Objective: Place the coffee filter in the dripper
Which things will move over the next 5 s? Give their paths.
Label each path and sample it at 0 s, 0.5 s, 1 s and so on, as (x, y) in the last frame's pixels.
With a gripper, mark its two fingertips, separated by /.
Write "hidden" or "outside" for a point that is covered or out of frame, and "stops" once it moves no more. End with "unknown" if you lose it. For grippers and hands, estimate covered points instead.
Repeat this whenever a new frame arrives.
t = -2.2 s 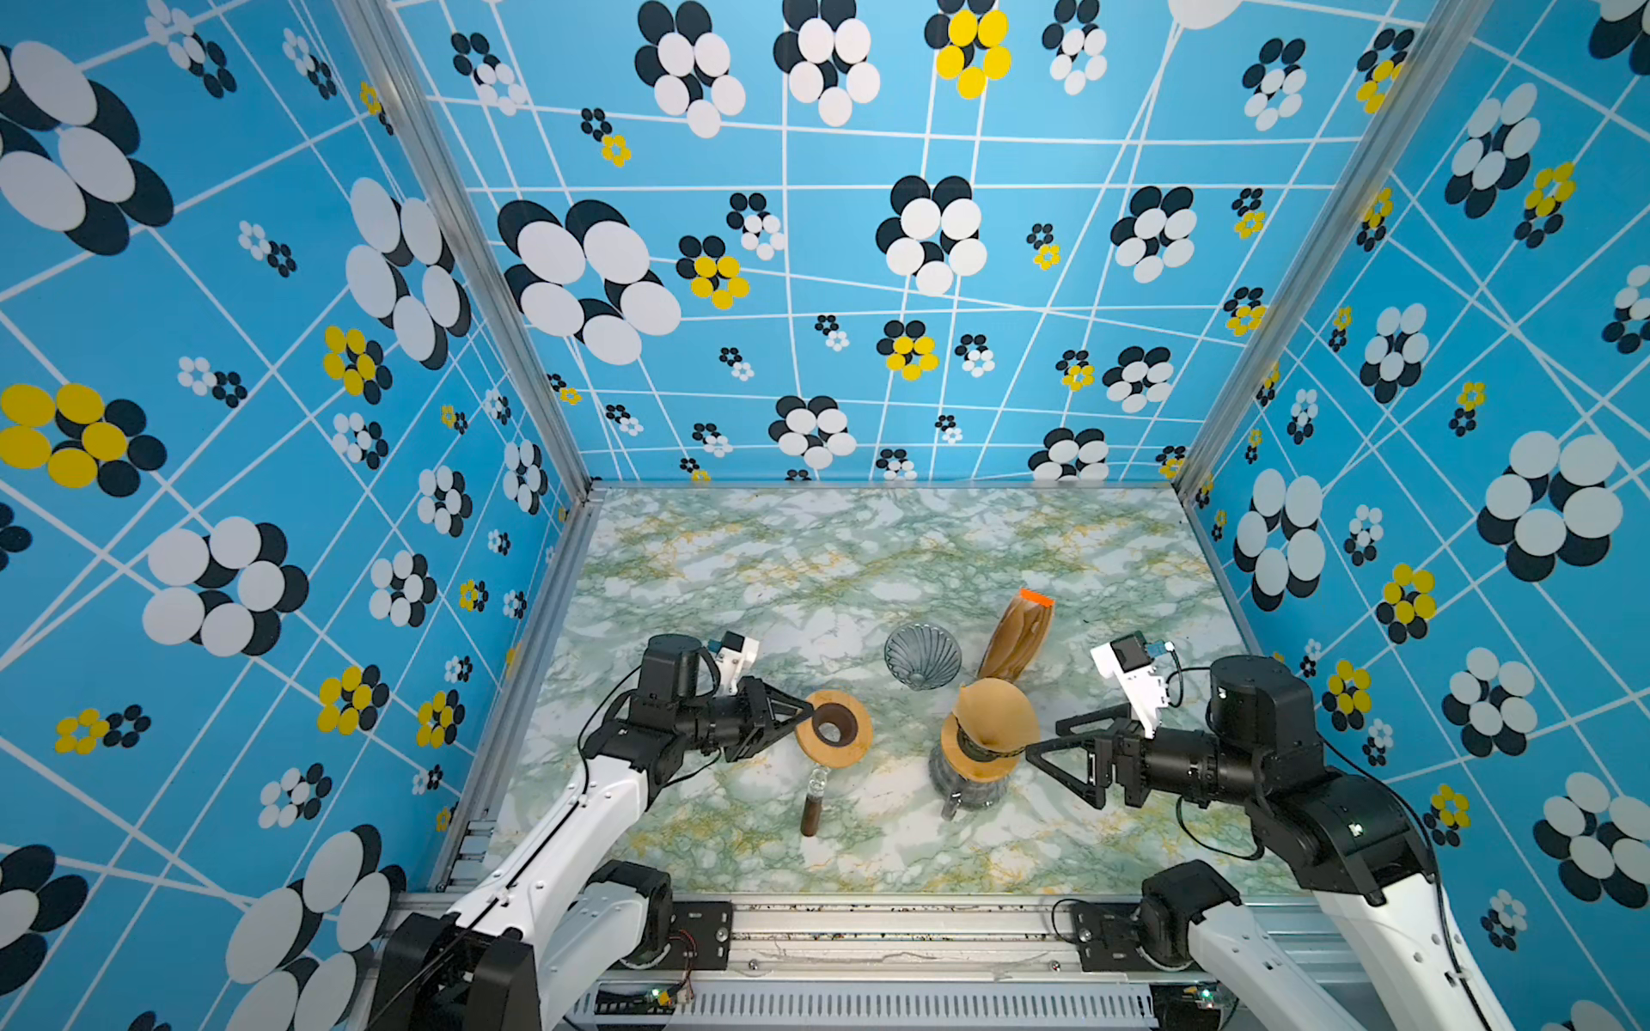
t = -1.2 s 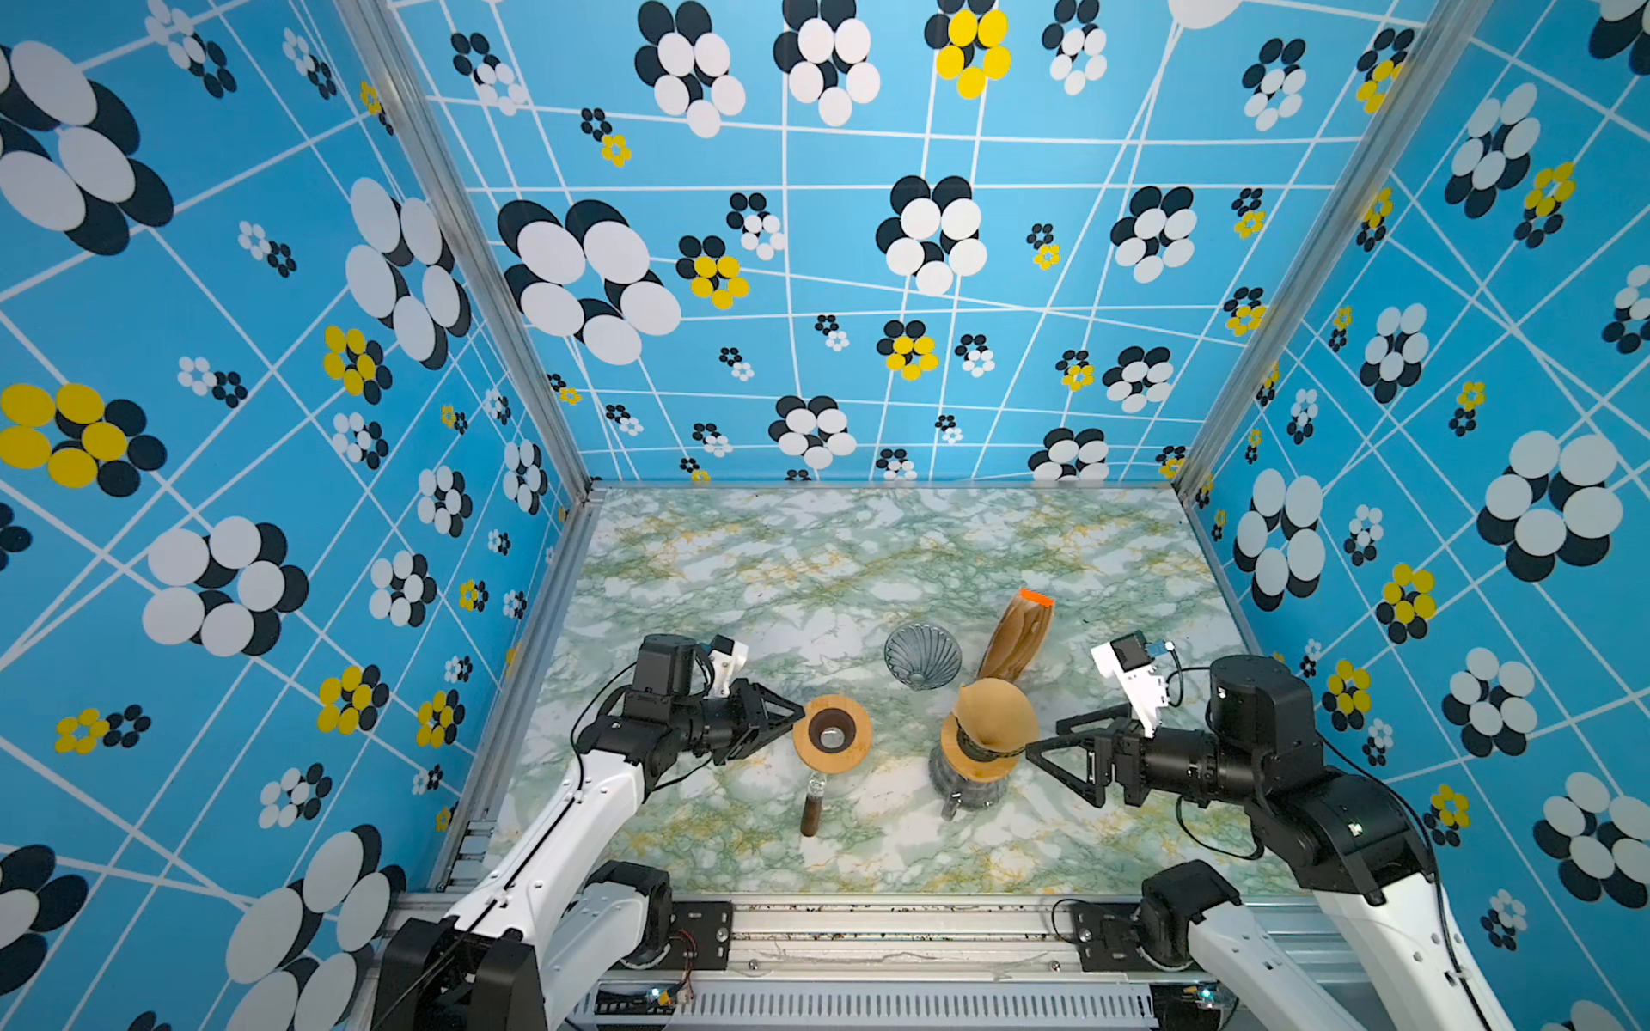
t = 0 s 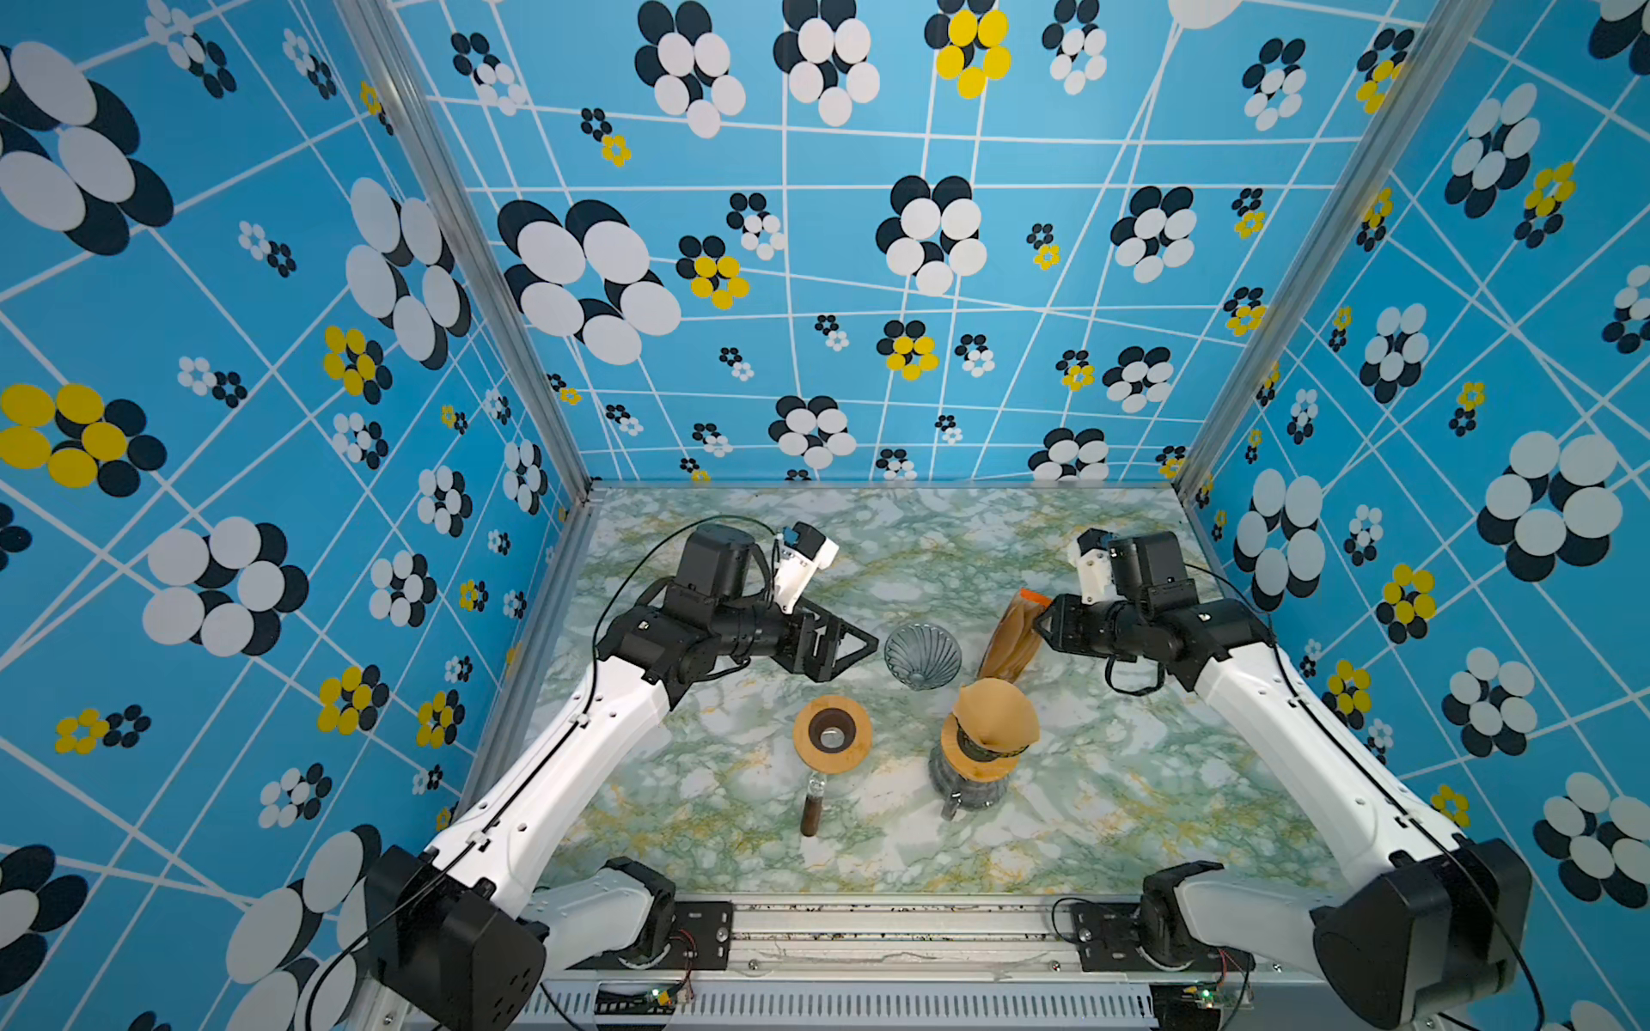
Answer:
brown paper coffee filter: (1013, 637) (1013, 637) (1013, 637) (1013, 637) (1013, 637) (1016, 628) (1023, 607) (1007, 584) (1016, 603) (1021, 626) (1020, 633)
robot's right gripper: (1034, 623)/(1051, 626) (1024, 619)/(1037, 621) (1022, 619)/(1031, 620) (1015, 614)/(1024, 615) (1012, 618)/(1019, 619) (1021, 599)/(1022, 599) (1032, 572)/(1033, 573) (1014, 551)/(1015, 551) (1032, 572)/(1034, 572) (1030, 600)/(1032, 600) (1035, 594)/(1036, 594)

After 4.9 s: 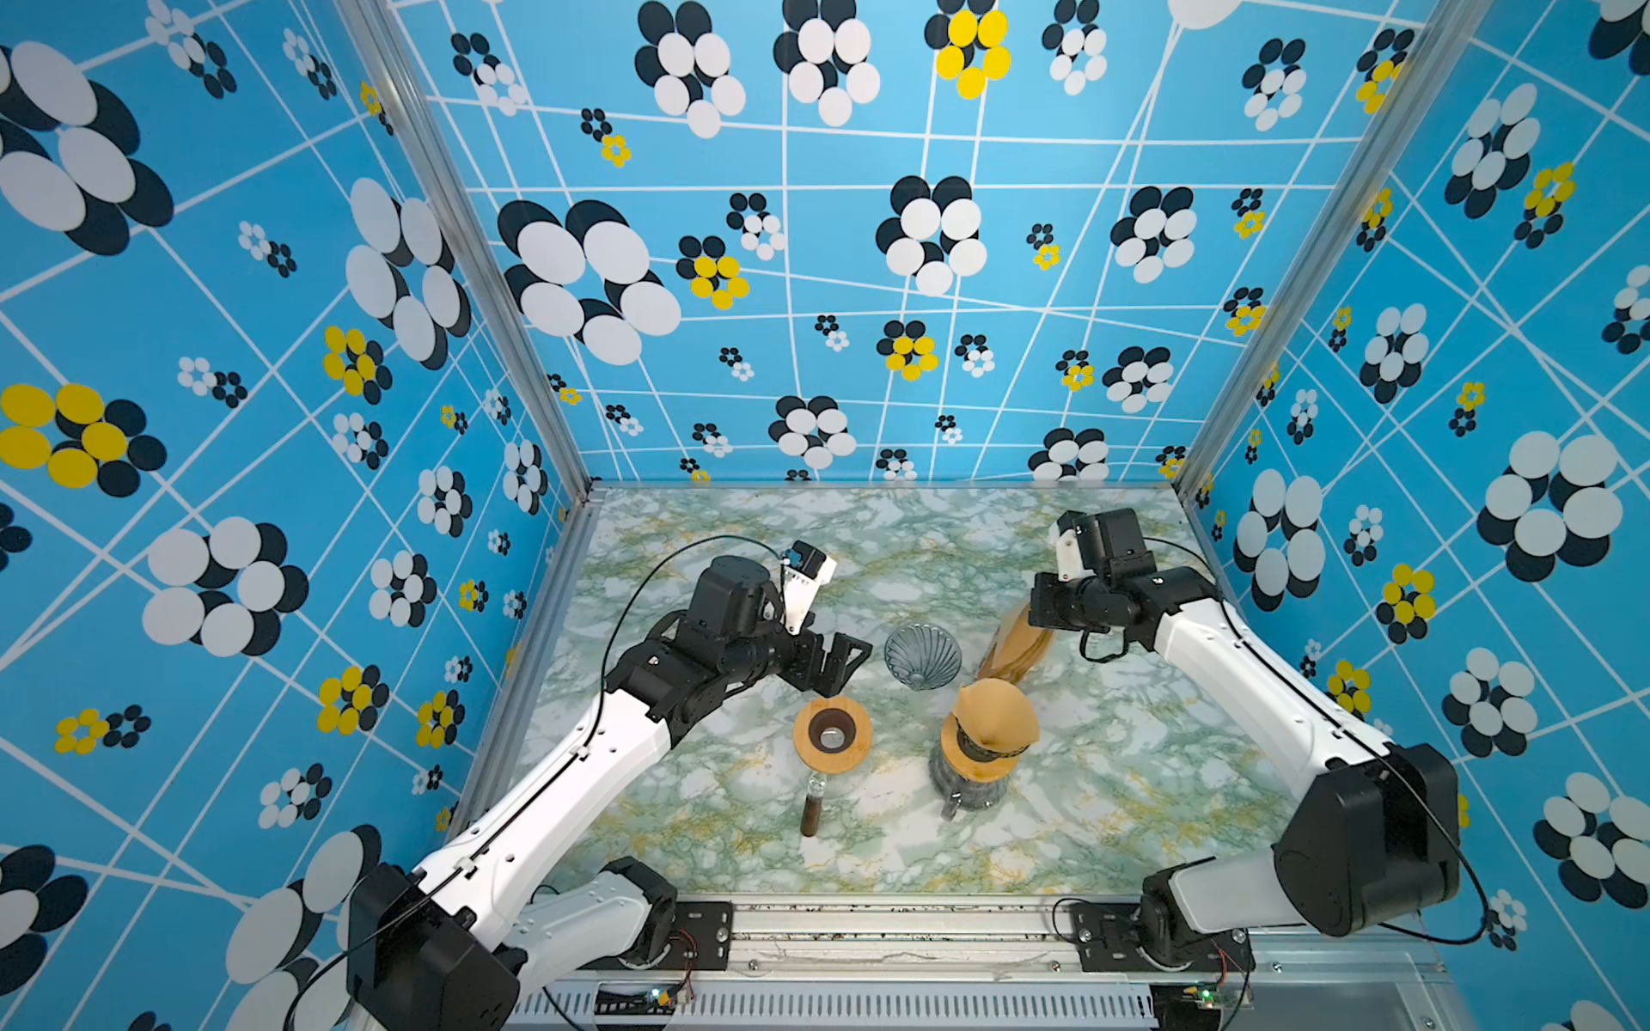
ribbed glass dripper: (923, 655) (923, 655) (923, 655) (923, 655) (923, 655) (923, 655) (923, 655) (913, 635) (877, 615) (844, 683) (836, 703)
robot's left gripper: (816, 619)/(870, 650) (819, 622)/(873, 652) (841, 624)/(896, 652) (856, 631)/(902, 646) (878, 638)/(908, 646) (891, 652)/(908, 655) (895, 652)/(902, 653) (887, 635)/(891, 635) (845, 610)/(849, 610) (806, 689)/(810, 689) (803, 708)/(807, 708)
robot's right gripper: (1032, 603)/(1034, 603) (1038, 591)/(1040, 591) (1027, 616)/(1029, 616) (1025, 612)/(1040, 614) (1042, 631)/(1067, 633) (1021, 671)/(1055, 668) (1014, 684)/(1050, 679) (997, 693)/(1037, 681) (955, 715)/(1002, 688) (932, 719)/(979, 687) (934, 718)/(980, 685)

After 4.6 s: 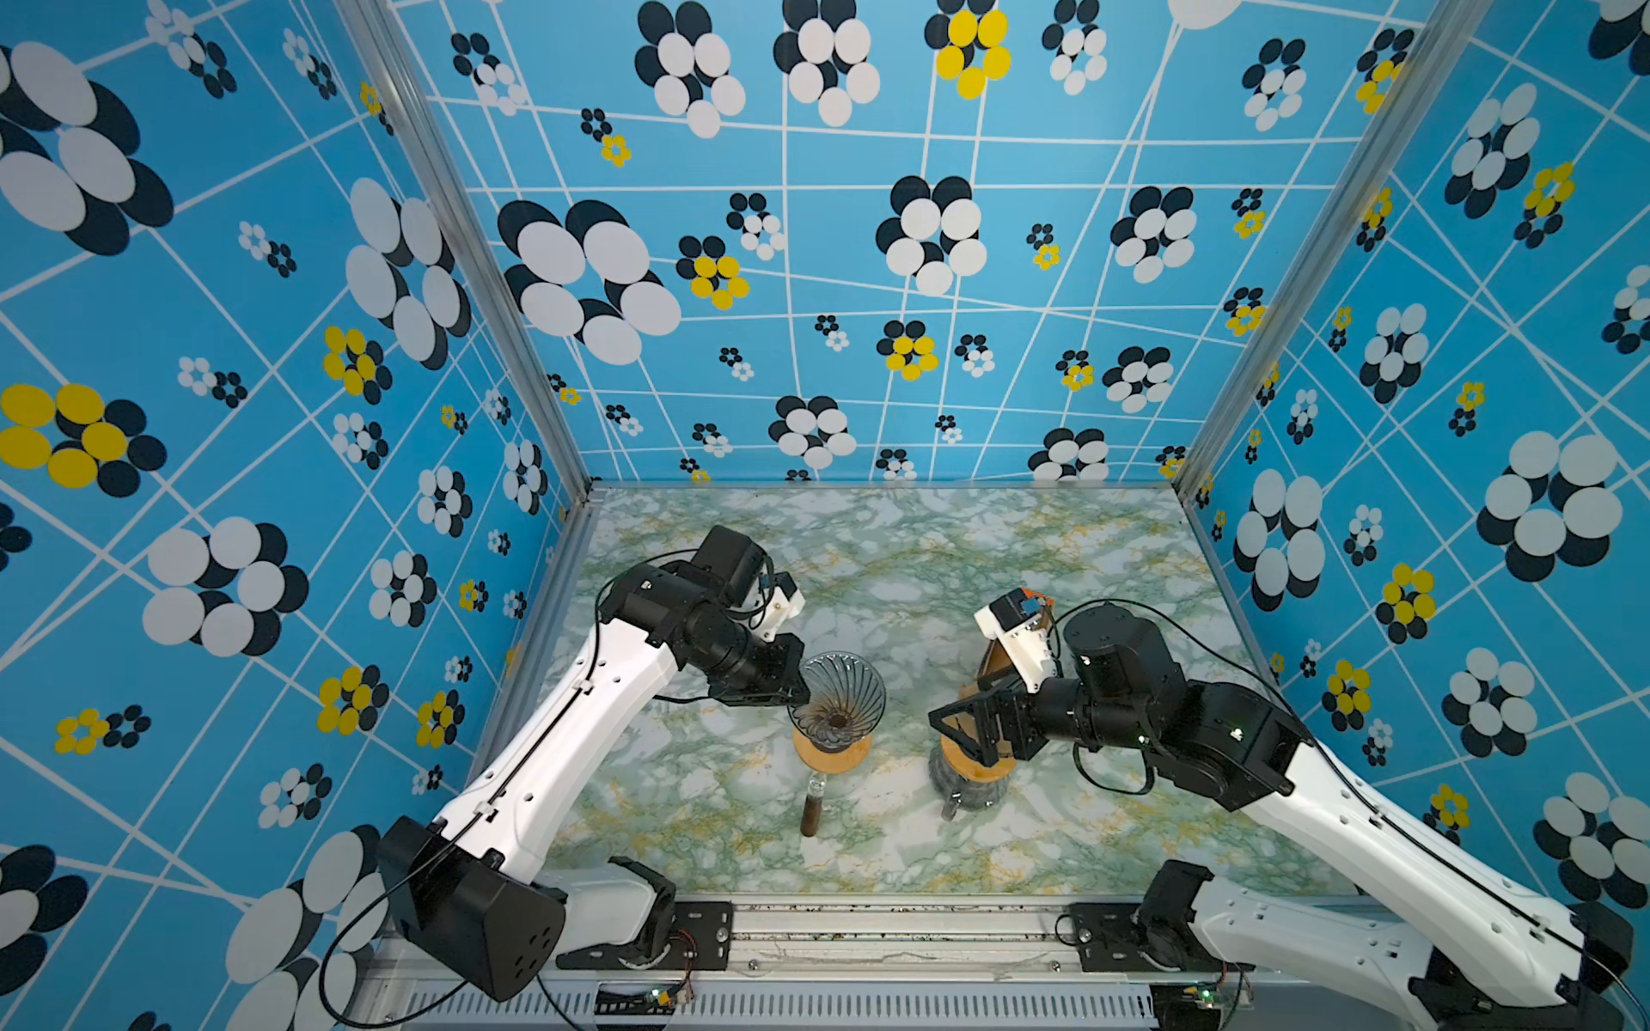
robot's left gripper: (804, 699)/(808, 699) (802, 709)/(807, 708) (799, 711)/(804, 710) (801, 711)/(806, 711) (801, 711)/(810, 710) (786, 704)/(826, 701) (793, 622)/(851, 630) (850, 612)/(893, 633) (853, 621)/(894, 649) stops
robot's right gripper: (932, 718)/(978, 686) (934, 718)/(980, 685) (934, 719)/(981, 687) (934, 718)/(981, 685) (933, 718)/(980, 686) (940, 701)/(993, 673) (991, 626)/(1037, 622) (1036, 611)/(1051, 613) (1024, 617)/(1034, 618) (1014, 617)/(1023, 618) (1016, 607)/(1017, 607)

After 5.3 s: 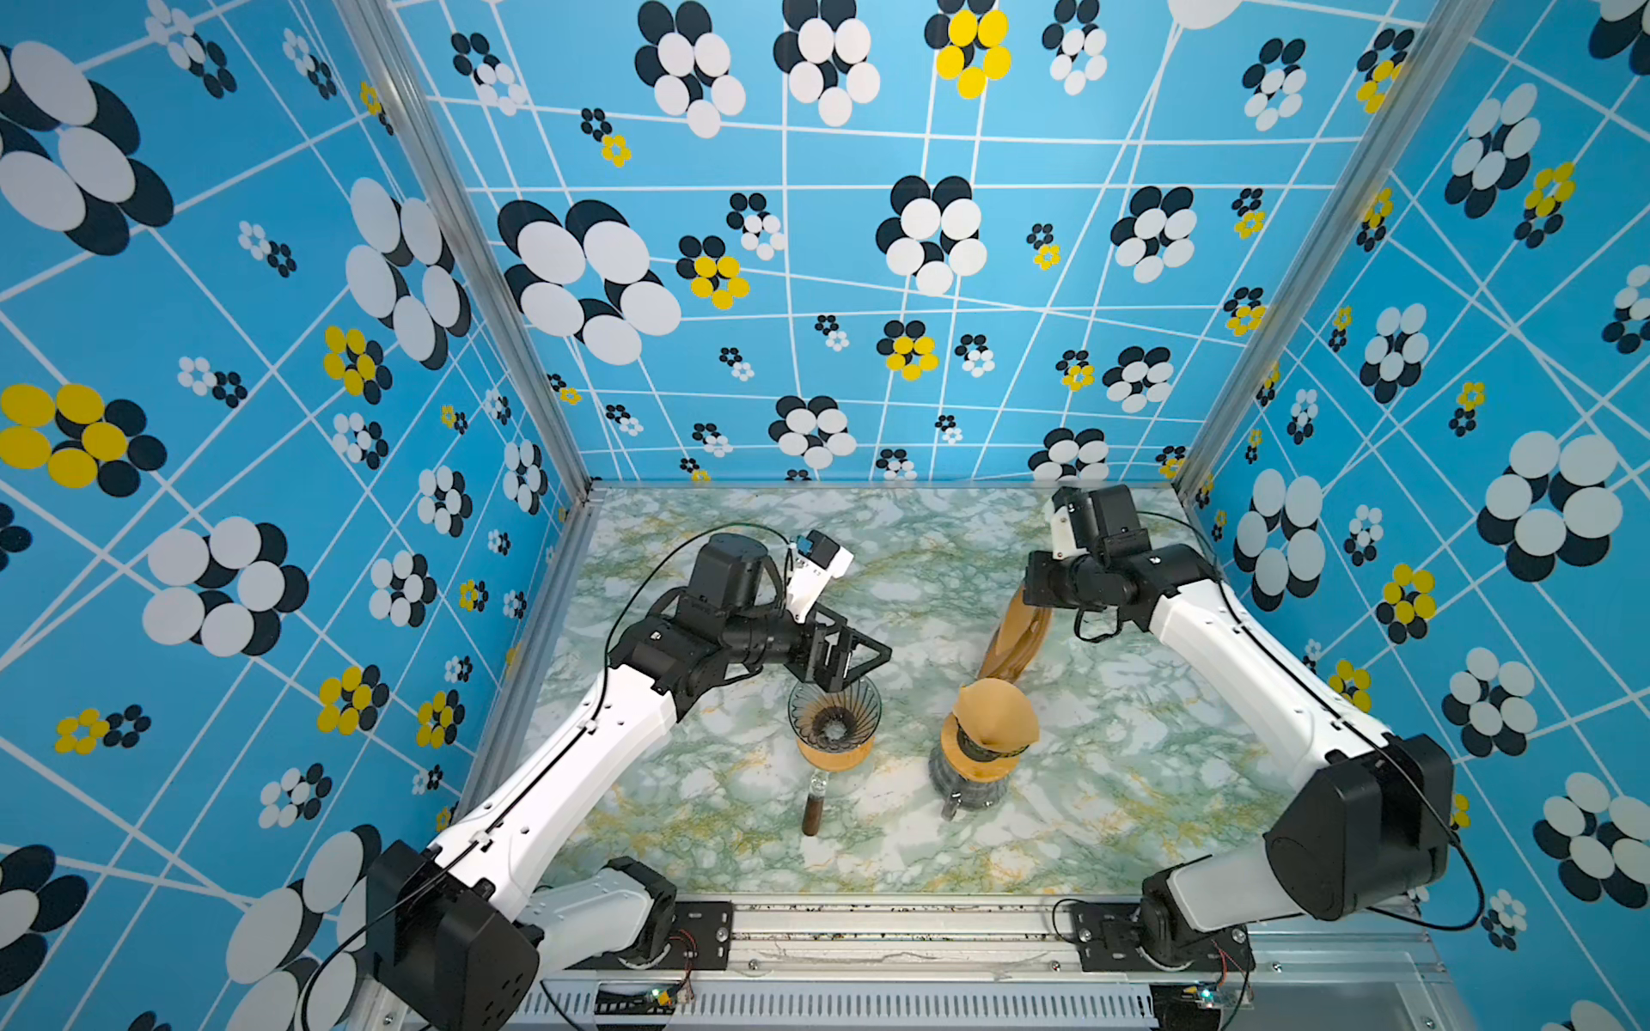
brown paper coffee filter: (1021, 619) (968, 595) (914, 638) (872, 687) (853, 695) (844, 694) (839, 701) (843, 707) stops
robot's left gripper: (847, 624)/(889, 654) (820, 604)/(869, 643) (779, 649)/(830, 700) (760, 715)/(810, 759) (763, 708)/(813, 749) (761, 707)/(813, 744) stops
robot's right gripper: (1030, 580)/(1031, 580) (997, 538)/(998, 538) (907, 607)/(908, 606) (855, 641)/(856, 640) (845, 663)/(851, 658) (841, 656)/(849, 649) (836, 667)/(837, 665) (846, 690)/(848, 688) (833, 700)/(843, 690) (828, 710)/(841, 698) (826, 719)/(839, 706)

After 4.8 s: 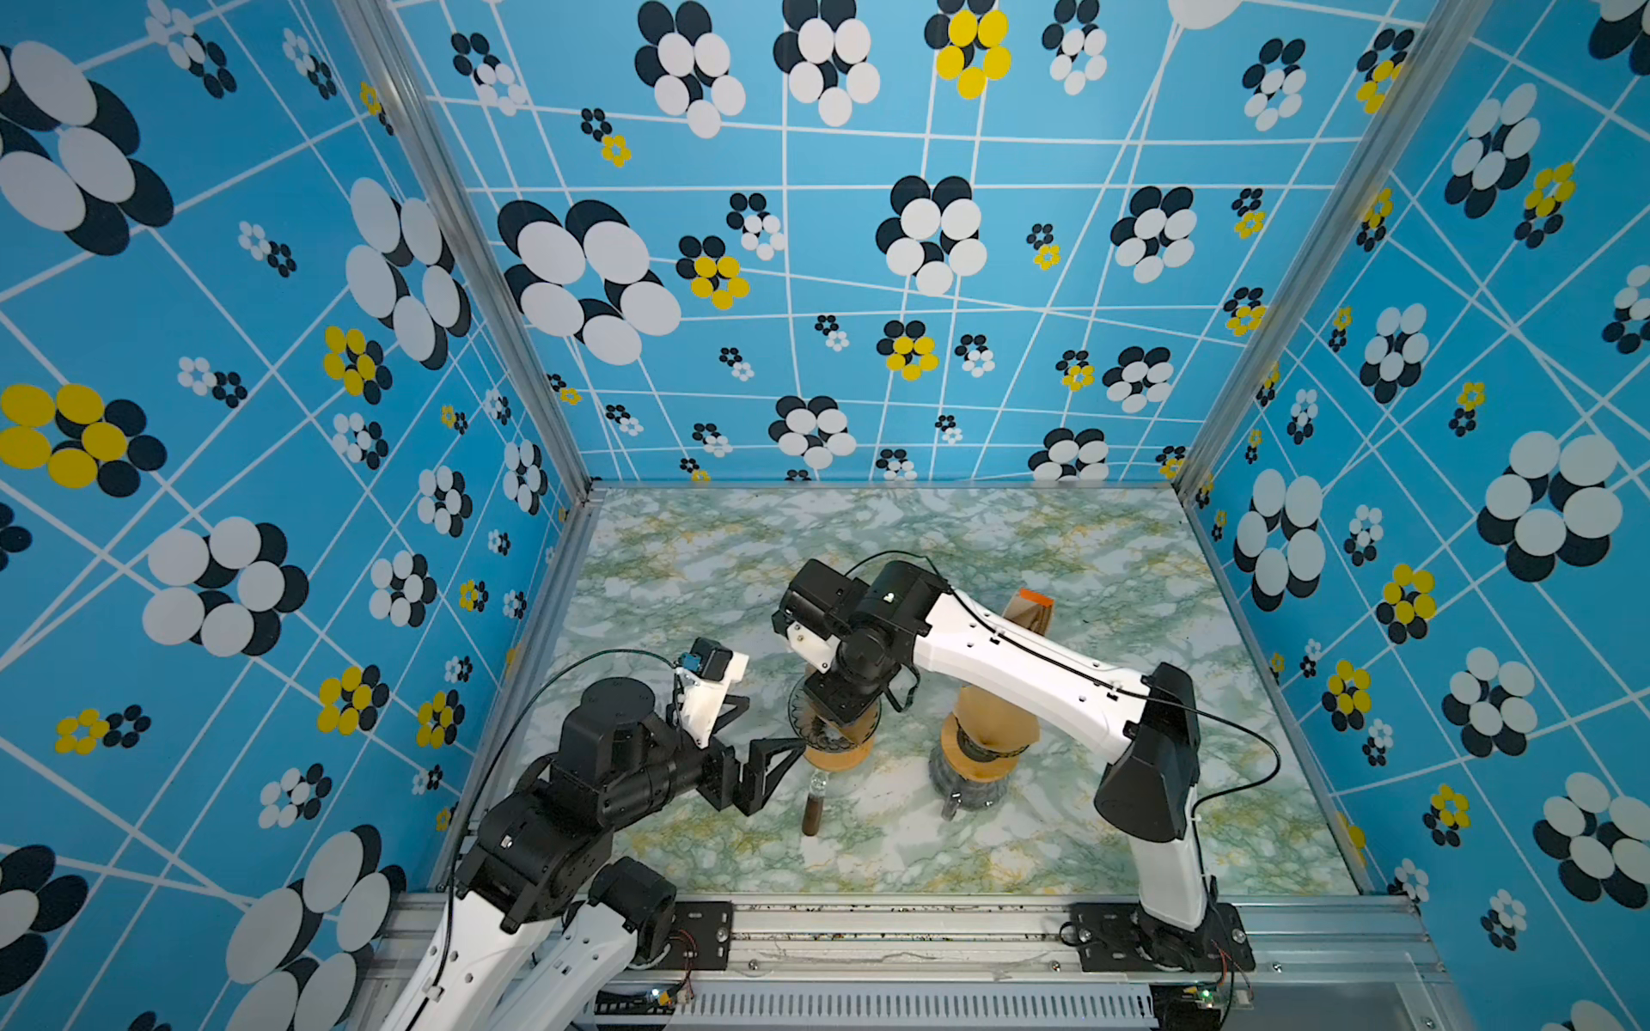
robot's left gripper: (750, 703)/(804, 743) (749, 702)/(803, 741) (749, 701)/(803, 739) (749, 701)/(803, 738) (749, 701)/(803, 738) (749, 700)/(802, 738) (749, 700)/(802, 738) (748, 700)/(801, 737) (745, 699)/(801, 729) (747, 706)/(809, 713) (770, 699)/(838, 701)
robot's right gripper: (827, 716)/(840, 703) (825, 723)/(836, 712) (827, 732)/(838, 721) (827, 731)/(837, 721) (826, 716)/(828, 713) (828, 719)/(833, 713) (836, 727)/(841, 721) (830, 709)/(831, 708) (831, 697)/(833, 695) (862, 670)/(905, 642) (849, 682)/(903, 649)

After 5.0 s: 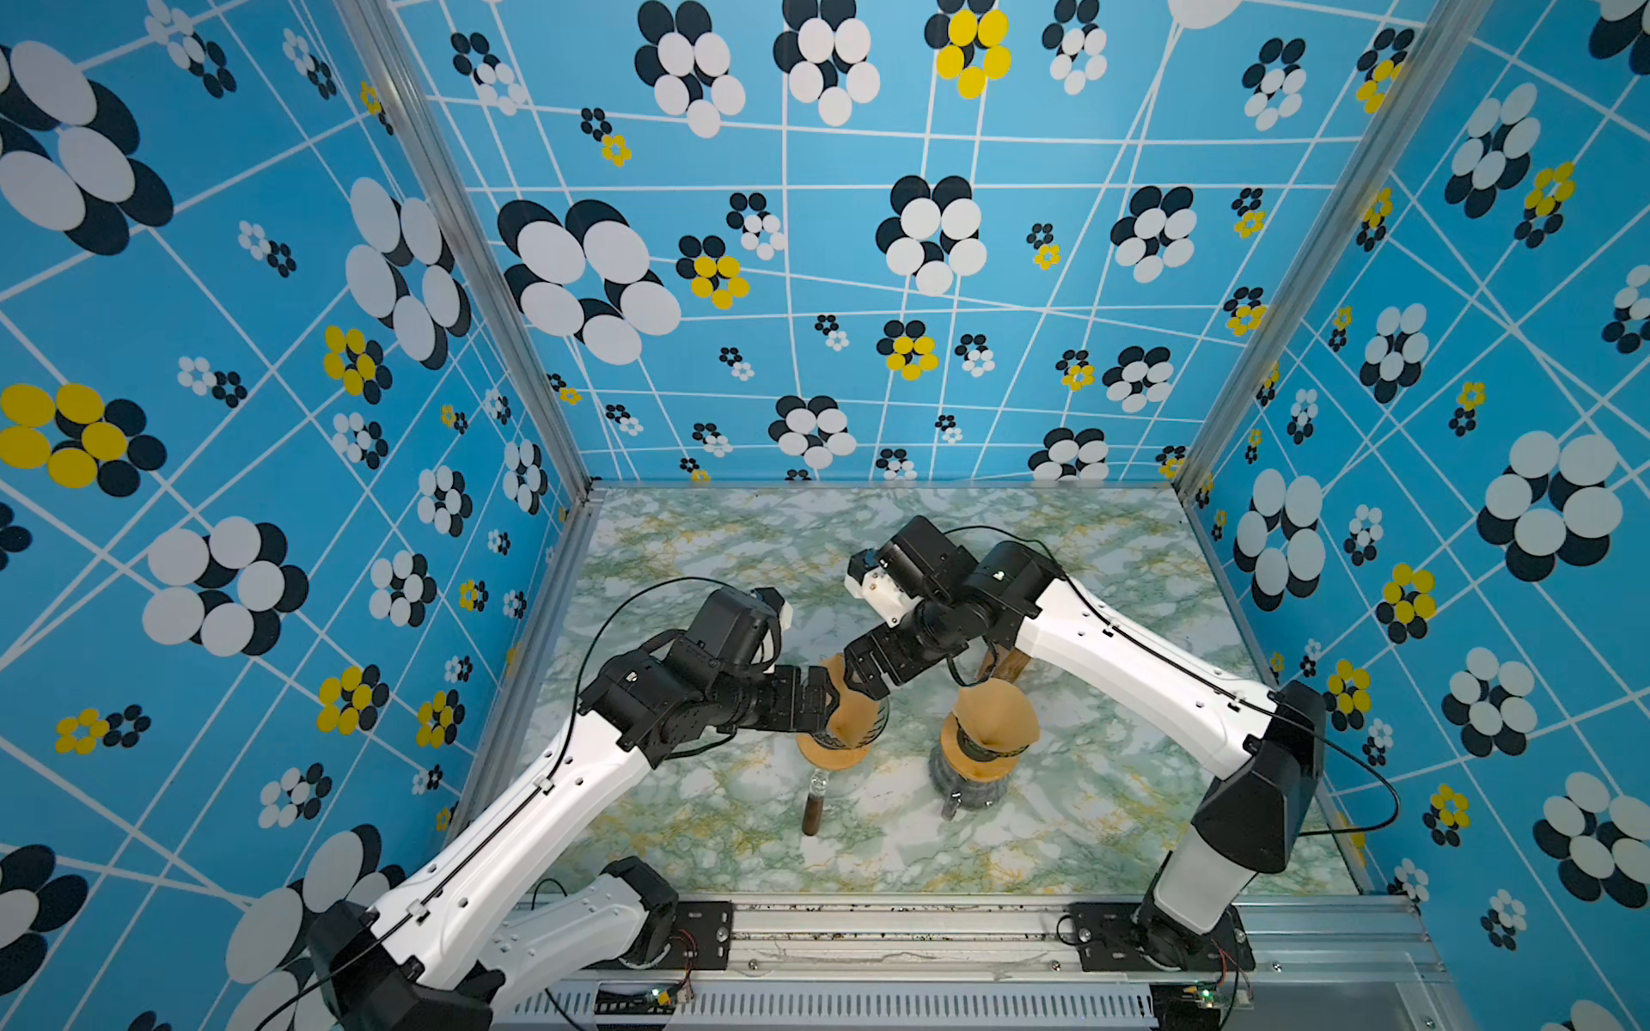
robot's right gripper: (849, 682)/(903, 649) (844, 690)/(897, 658) (845, 704)/(896, 671) (850, 716)/(901, 679) (845, 711)/(896, 674) (840, 712)/(892, 677) (827, 701)/(882, 672) (832, 713)/(887, 683) stops

